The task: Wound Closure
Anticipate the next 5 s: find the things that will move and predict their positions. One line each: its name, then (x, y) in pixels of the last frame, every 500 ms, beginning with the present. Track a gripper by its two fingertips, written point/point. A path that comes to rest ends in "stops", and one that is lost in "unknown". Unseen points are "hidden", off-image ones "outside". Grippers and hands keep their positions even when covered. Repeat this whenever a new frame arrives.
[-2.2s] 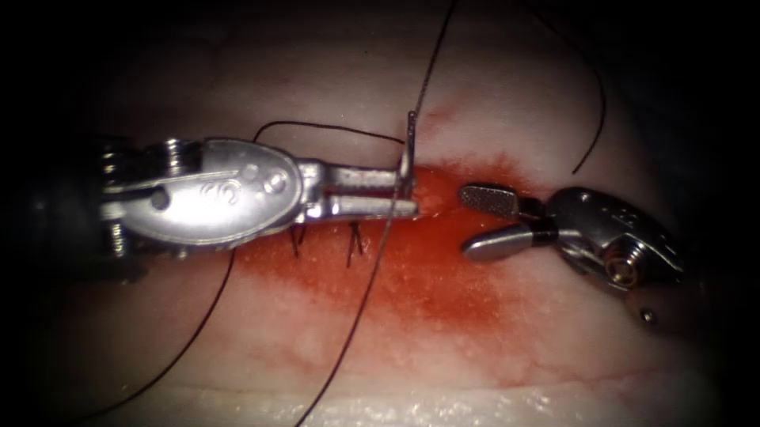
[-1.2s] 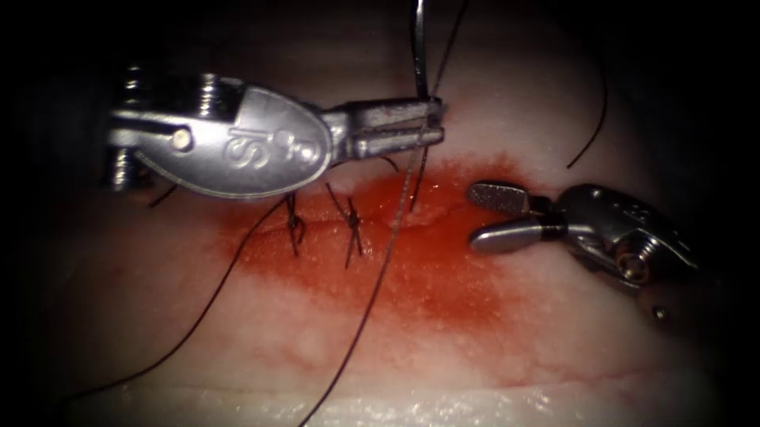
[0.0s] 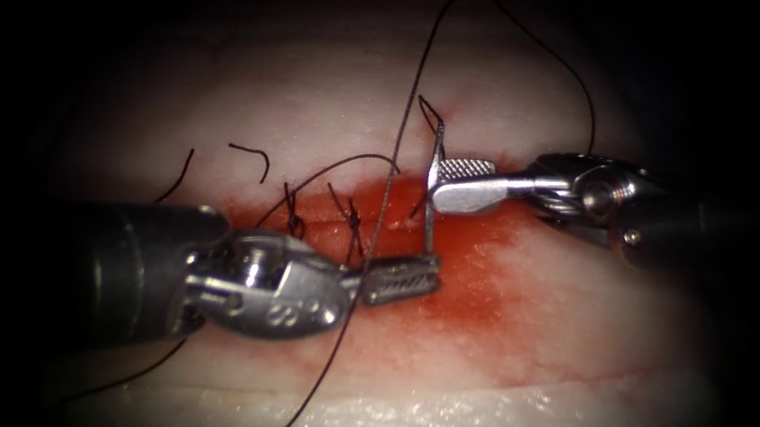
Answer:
curved metal suture needle: (431, 196) (434, 204) (433, 213) (457, 190) (460, 203) (456, 213) (451, 222) (444, 200) (419, 190) (392, 200) (398, 205)
black suture thread: (385, 204) (390, 206) (392, 209) (382, 204) (380, 206) (377, 205) (371, 201) (369, 206) (360, 211) (347, 211) (346, 211)
left gripper: (437, 262)/(439, 282) (440, 265)/(441, 285) (442, 274)/(442, 294) (397, 224)/(399, 241) (398, 229)/(399, 238) (400, 229)/(400, 238) (396, 220)/(393, 228) (390, 228)/(387, 238) (386, 234)/(380, 254) (381, 228)/(371, 262) (374, 222)/(368, 265)
right gripper: (436, 170)/(430, 198) (411, 187)/(409, 204) (398, 187)/(397, 196) (424, 145)/(425, 154) (427, 149)/(427, 165) (423, 150)/(423, 168) (418, 153)/(417, 174) (416, 125)/(414, 148) (397, 108)/(393, 132) (374, 114)/(368, 139) (380, 127)/(375, 152)

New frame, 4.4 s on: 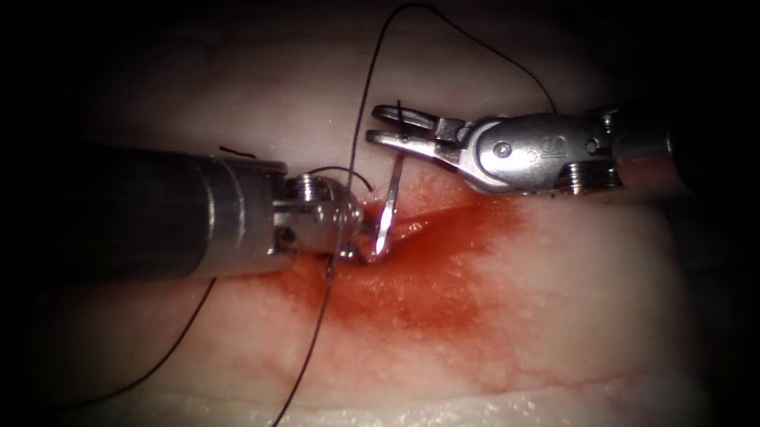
curved metal suture needle: (391, 199) (397, 204) (403, 209) (407, 213) (407, 211) (406, 208) (406, 207) (406, 206) (405, 210) stops
black suture thread: (347, 211) (346, 211) (346, 211) (348, 211) (363, 211) (377, 211) stops
left gripper: (382, 229)/(372, 261) (376, 223)/(369, 264) (369, 217)/(366, 268) (368, 219)/(368, 275) (389, 251)/(390, 297) (411, 283)/(412, 319) (417, 294)/(418, 328) (418, 300)/(420, 333) (410, 308)/(412, 343) stops
right gripper: (373, 111)/(367, 136) (379, 124)/(373, 149) (385, 137)/(380, 162) (388, 146)/(384, 171) (383, 141)/(381, 165) (378, 135)/(377, 159) (375, 131)/(375, 156) (373, 128)/(373, 154) (367, 128)/(368, 153) (361, 134)/(363, 158) (359, 133)/(361, 156)

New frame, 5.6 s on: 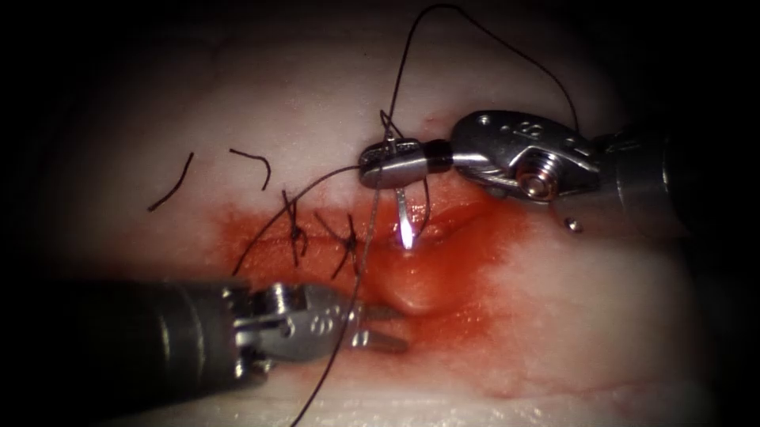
curved metal suture needle: (405, 224) (406, 266) (401, 257) (397, 229) (394, 229) (393, 225) (395, 211) (397, 197) (388, 187) (363, 174) (326, 185)
black suture thread: (374, 213) (372, 213) (371, 213) (370, 212) (370, 211) (369, 210) (366, 209) (362, 207) (352, 206) (352, 208) (367, 214)
left gripper: (401, 313)/(407, 346) (397, 312)/(403, 345) (389, 298)/(395, 353) (401, 259)/(407, 341) (431, 250)/(437, 298) (445, 243)/(449, 262) (438, 218)/(439, 234) (430, 193)/(430, 206) (421, 187)/(422, 212) (404, 211)/(405, 250) (370, 258)/(372, 296)
right gripper: (361, 157)/(361, 177) (364, 207)/(364, 229) (376, 189)/(375, 222) (426, 139)/(426, 181) (463, 154)/(462, 192) (470, 181)/(467, 222) (455, 210)/(449, 263) (440, 239)/(431, 304) (431, 250)/(420, 316) (427, 248)/(415, 305) (416, 241)/(404, 288)

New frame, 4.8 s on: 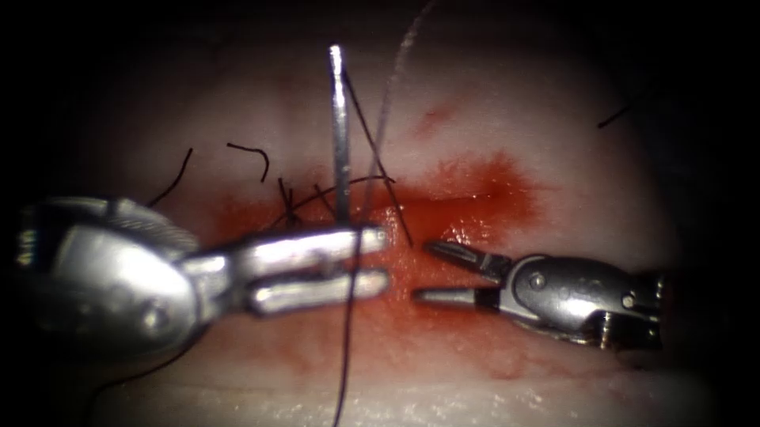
curved metal suture needle: (342, 160) (302, 223) (292, 237) (308, 320) (271, 303) (218, 231) (199, 202) (205, 206) (206, 205) (194, 197) (183, 190)
black suture thread: (366, 211) (368, 219) (366, 222) (350, 237) (348, 241) (324, 234) (309, 225) (313, 224) (324, 224) (331, 226) (339, 227)
left gripper: (387, 238)/(388, 282) (343, 287)/(347, 316) (332, 308)/(338, 337) (347, 402)/(351, 425) outside (256, 292)/(264, 321) (239, 256)/(248, 283) (245, 262)/(255, 288) (244, 262)/(254, 287) (232, 253)/(242, 278) (221, 244)/(230, 270)
right gripper: (425, 246)/(413, 295) (403, 235)/(391, 276) (410, 248)/(408, 257) (432, 372)/(429, 383) (426, 370)/(421, 419) (428, 286)/(422, 380) (426, 243)/(422, 304) (420, 278)/(418, 292) (435, 322)/(432, 347) (443, 313)/(441, 367) (452, 303)/(451, 387)

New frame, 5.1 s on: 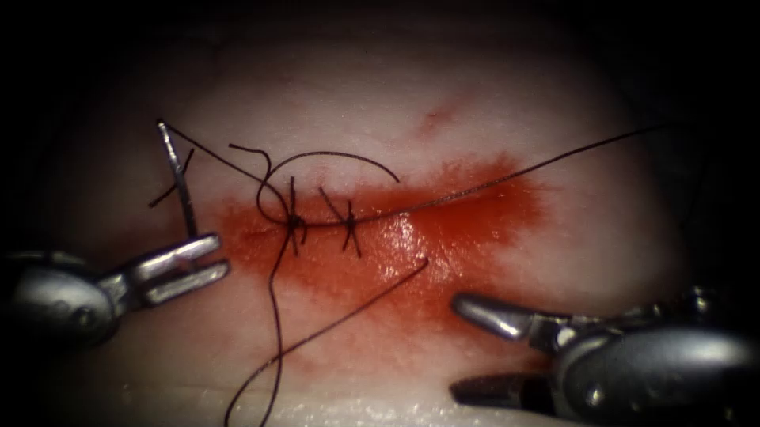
curved metal suture needle: (180, 189) (190, 195) (194, 196) (194, 196) (183, 193) (152, 175) (159, 177) (166, 183) (183, 188) (213, 152) (244, 109)
black suture thread: (341, 228) (348, 230) (347, 234) (375, 231) (448, 215) (453, 184) (449, 178) (451, 178) (466, 190) (460, 190) (449, 186)
left gripper: (218, 242)/(228, 268) (230, 247)/(239, 273) (234, 248)/(242, 275) (234, 248)/(242, 275) (222, 245)/(231, 271) (190, 228)/(200, 256) (197, 231)/(207, 258) (204, 235)/(213, 263) (221, 242)/(232, 268) (254, 199)/(264, 226) (289, 148)/(297, 175)
right gripper: (454, 301)/(452, 391) (418, 257)/(416, 298) (413, 298)/(410, 311) outside outside (462, 363)/(461, 425) (455, 299)/(449, 374) (421, 263)/(418, 288) (428, 359)/(426, 374) (430, 378)/(430, 412) (429, 359)/(431, 423)

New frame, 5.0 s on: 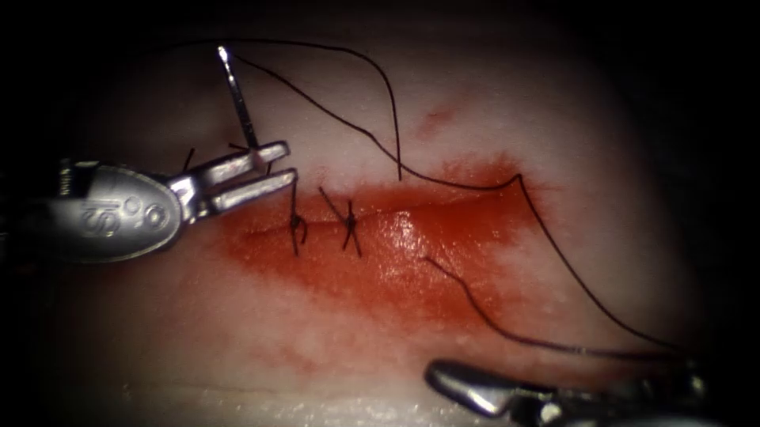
curved metal suture needle: (242, 109) (242, 112) (242, 116) (243, 116) (243, 116) (247, 118) (250, 119) stops
black suture thread: (449, 186) (451, 184) (453, 184) (454, 184) (454, 185) (454, 182) (454, 182) (454, 183) (455, 184) (465, 200) (477, 219)
left gripper: (287, 148)/(296, 176) (287, 154)/(296, 182) (288, 158)/(296, 187) (289, 160)/(298, 187) (290, 159)/(298, 187) (292, 162)/(302, 189) (295, 163)/(305, 190) (299, 165)/(307, 192) stops
right gripper: (427, 371)/(430, 425) (462, 269)/(454, 356) (470, 257)/(451, 340) (445, 259)/(437, 288) (444, 295)/(441, 307) (441, 244)/(422, 307) (450, 244)/(427, 329) (453, 227)/(430, 308) (442, 233)/(430, 275) (430, 329)/(427, 343) outside

